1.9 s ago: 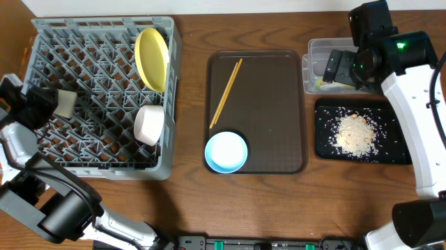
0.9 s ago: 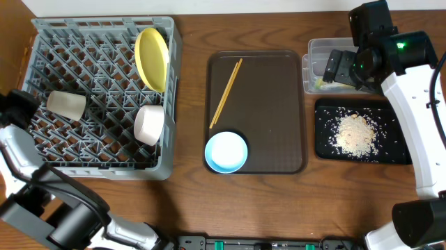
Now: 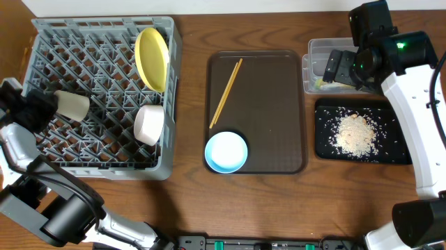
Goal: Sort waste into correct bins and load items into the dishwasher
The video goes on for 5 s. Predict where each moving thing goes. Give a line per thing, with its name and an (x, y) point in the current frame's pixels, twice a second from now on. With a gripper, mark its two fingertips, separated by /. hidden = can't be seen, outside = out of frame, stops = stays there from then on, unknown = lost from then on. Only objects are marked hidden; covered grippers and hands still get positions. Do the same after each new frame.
light blue bowl: (226, 152) (226, 152) (226, 152) (226, 152) (226, 152) (226, 152) (226, 152) (226, 152) (230, 152) (237, 153) (237, 153)
robot's left gripper: (56, 96)/(56, 95) (64, 90)/(64, 89) (40, 98)/(41, 97) (66, 93)/(67, 92) (72, 89)/(73, 87) (62, 70)/(76, 56) (115, 98)/(124, 85) (209, 141)/(221, 140) (230, 155)/(243, 156) (238, 161)/(251, 162) (257, 150)/(272, 152)

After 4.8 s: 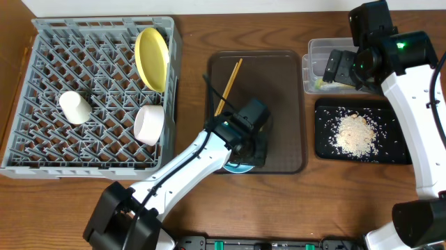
light blue bowl: (237, 153) (238, 153) (243, 153) (240, 153) (235, 128) (181, 87) (102, 50) (87, 42) (98, 56) (110, 57) (111, 58)
robot's left gripper: (248, 156)/(261, 158) (249, 155)/(262, 157) (255, 155)/(264, 155) (258, 152)/(260, 152) (254, 121)/(255, 120) (183, 70)/(184, 70) (101, 22)/(102, 21) (79, 41)/(79, 41) (82, 40)/(82, 39) (90, 38)/(90, 36) (60, 42)/(59, 35)

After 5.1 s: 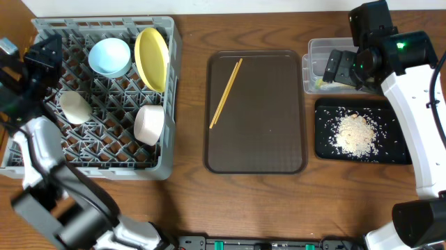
light blue bowl: (110, 58) (110, 58) (110, 58) (110, 58) (110, 58) (110, 58) (107, 57) (88, 53) (54, 47) (41, 50) (49, 55)
robot's left gripper: (58, 47)/(59, 38) (45, 47)/(67, 33) (89, 42)/(119, 39) (61, 61)/(90, 49) (80, 56)/(101, 45) (91, 73)/(103, 65) (98, 72)/(102, 70) (75, 58)/(76, 57) (18, 48)/(19, 47) (24, 54)/(25, 54) (30, 51)/(31, 51)

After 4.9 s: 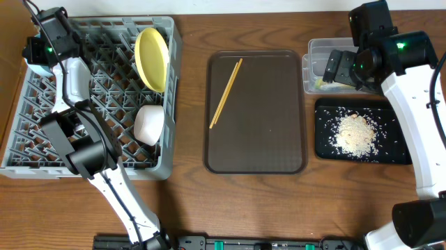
light blue bowl: (45, 57) (63, 50) (63, 49) (58, 42) (58, 42) (59, 42) stops
robot's left gripper: (25, 54)/(27, 54) (44, 49)/(45, 50) (42, 52)/(48, 54) (54, 72)/(69, 77) (42, 22)/(50, 20) (68, 46)/(71, 45) (82, 60)/(85, 59) (82, 61)/(86, 60) (61, 34)/(64, 33) (51, 33)/(68, 28) (73, 57)/(86, 54)

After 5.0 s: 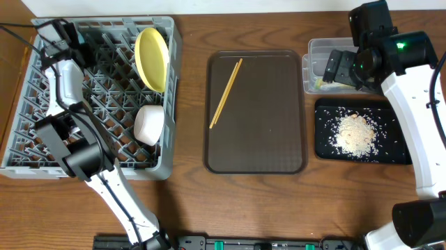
light blue bowl: (62, 43) (64, 43) (63, 43) (61, 45) (63, 47) (65, 48) (64, 49) (62, 49) stops
robot's left gripper: (74, 58)/(87, 55) (75, 59)/(89, 56) (83, 72)/(97, 69) (88, 75)/(100, 72) (71, 53)/(81, 50) (40, 58)/(53, 50) (46, 65)/(56, 55) (61, 67)/(63, 64) (49, 62)/(49, 62) (20, 55)/(21, 55) (28, 40)/(29, 40)

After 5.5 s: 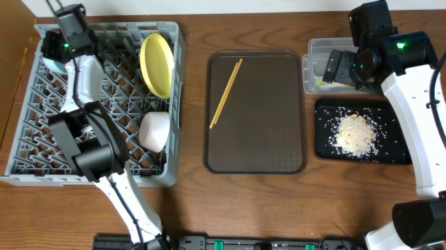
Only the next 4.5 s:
light blue bowl: (61, 53) (71, 58) hidden hidden hidden (91, 71) (93, 74) (97, 79) (99, 83) (99, 83)
robot's left gripper: (44, 50)/(45, 50) (54, 47)/(55, 48) (57, 63)/(61, 65) (66, 79)/(85, 85) (77, 62)/(86, 63) (81, 35)/(87, 34) (72, 62)/(78, 59) (91, 74)/(95, 71) (75, 63)/(79, 59) (132, 97)/(147, 79)

